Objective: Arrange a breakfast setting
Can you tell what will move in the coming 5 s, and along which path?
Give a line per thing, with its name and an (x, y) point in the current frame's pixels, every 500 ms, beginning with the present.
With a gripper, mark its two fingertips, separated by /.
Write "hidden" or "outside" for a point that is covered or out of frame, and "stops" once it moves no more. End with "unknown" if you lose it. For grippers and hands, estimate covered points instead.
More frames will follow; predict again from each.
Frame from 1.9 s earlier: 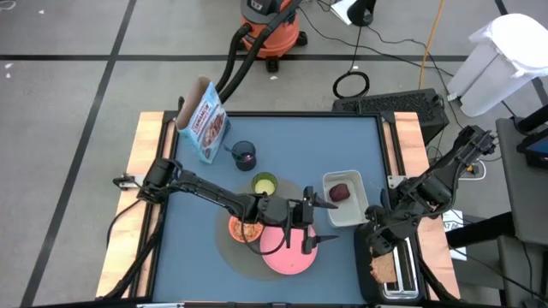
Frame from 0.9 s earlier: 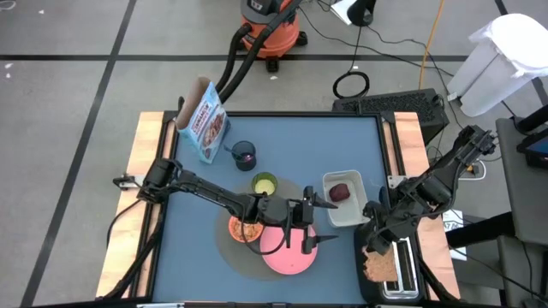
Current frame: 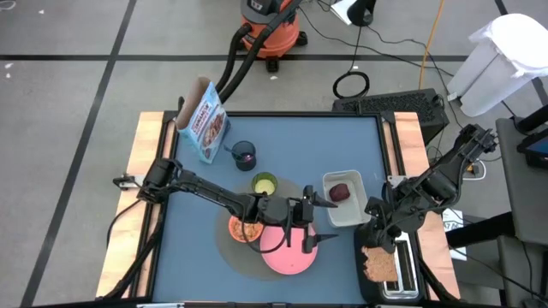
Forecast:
robot's right gripper: (367, 246)/(369, 242) (368, 250)/(371, 242) (381, 250)/(383, 242) (395, 249)/(399, 240) (392, 255)/(396, 244) (390, 256)/(395, 245) (387, 259)/(391, 249) (385, 261)/(389, 250) (383, 258)/(386, 248) (382, 256)/(385, 250) (382, 263)/(383, 260)

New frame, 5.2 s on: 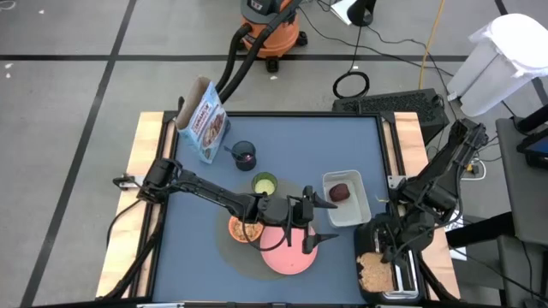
slice of brown toast: (376, 272) (371, 266) (362, 259) (342, 242) (321, 226) (307, 227) (296, 233) (290, 240) (291, 245) stops
robot's left gripper: (337, 208)/(338, 236) (337, 208)/(338, 236) (332, 198)/(333, 228) (297, 169)/(301, 200) (253, 135)/(262, 166) (245, 132)/(254, 162) stops
robot's right gripper: (383, 262)/(383, 260) (387, 259)/(387, 257) (373, 249)/(372, 247) (356, 230)/(356, 228) (335, 213)/(334, 211) (303, 219)/(303, 217) (294, 225)/(294, 224) (295, 230)/(295, 228) (296, 235)/(297, 234) stops

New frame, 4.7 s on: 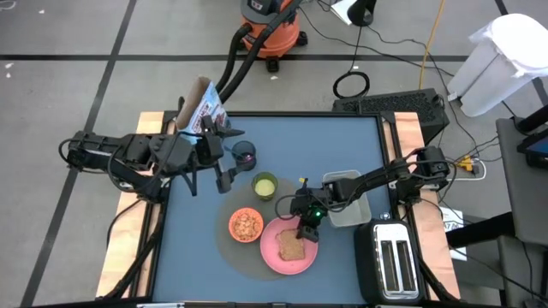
robot's right gripper: (296, 237)/(296, 232) (294, 234)/(294, 226) (293, 234)/(293, 225) (292, 234)/(292, 225) (294, 240)/(292, 227) (319, 214)/(317, 198) (329, 195)/(328, 177) (339, 199)/(337, 178) (339, 201)/(338, 180) stops

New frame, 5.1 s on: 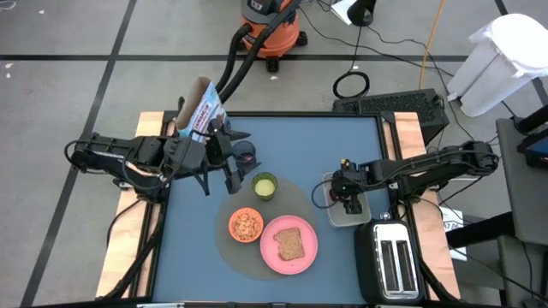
dark red fruit: (339, 192) (339, 192) (339, 192) (337, 190) (330, 181) (313, 184) (311, 184) stops
robot's left gripper: (251, 134)/(262, 162) (251, 134)/(262, 162) (251, 135)/(262, 162) (252, 136)/(264, 162) (266, 142)/(279, 165) (283, 157)/(296, 179) (294, 174)/(303, 197) (299, 172)/(307, 197) (300, 176)/(306, 193) stops
robot's right gripper: (341, 201)/(339, 184) (341, 199)/(339, 185) (340, 200)/(339, 185) (339, 196)/(338, 182) (331, 190)/(330, 174) (314, 193)/(313, 177) (308, 193)/(307, 177) (308, 194)/(305, 177) (307, 192)/(304, 176) stops

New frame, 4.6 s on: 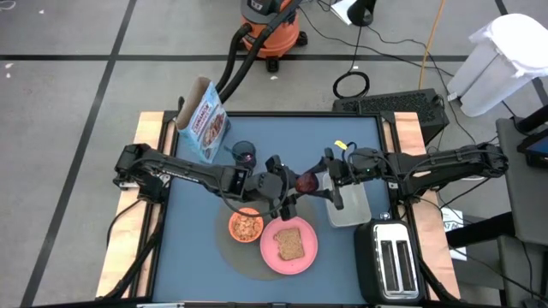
dark red fruit: (307, 183) (307, 182) (311, 174) (317, 171) (318, 173) (318, 173) (317, 173) (317, 172) (317, 172) (316, 173) (313, 176)
robot's left gripper: (301, 177)/(306, 191) (301, 176)/(306, 191) (305, 169)/(311, 184) (311, 164)/(317, 179) (312, 167)/(317, 182) (312, 167)/(317, 182) (311, 167)/(316, 183) (311, 167)/(316, 183) (311, 167)/(316, 182) (311, 167)/(316, 183) (307, 162)/(315, 187)
robot's right gripper: (307, 193)/(304, 175) (308, 195)/(305, 171) (323, 187)/(320, 162) (332, 190)/(324, 166) (329, 186)/(322, 161) (325, 183)/(318, 158) (324, 183)/(317, 158) (324, 181)/(318, 160) (323, 180)/(318, 165) (323, 180)/(318, 165) (319, 182)/(314, 168)

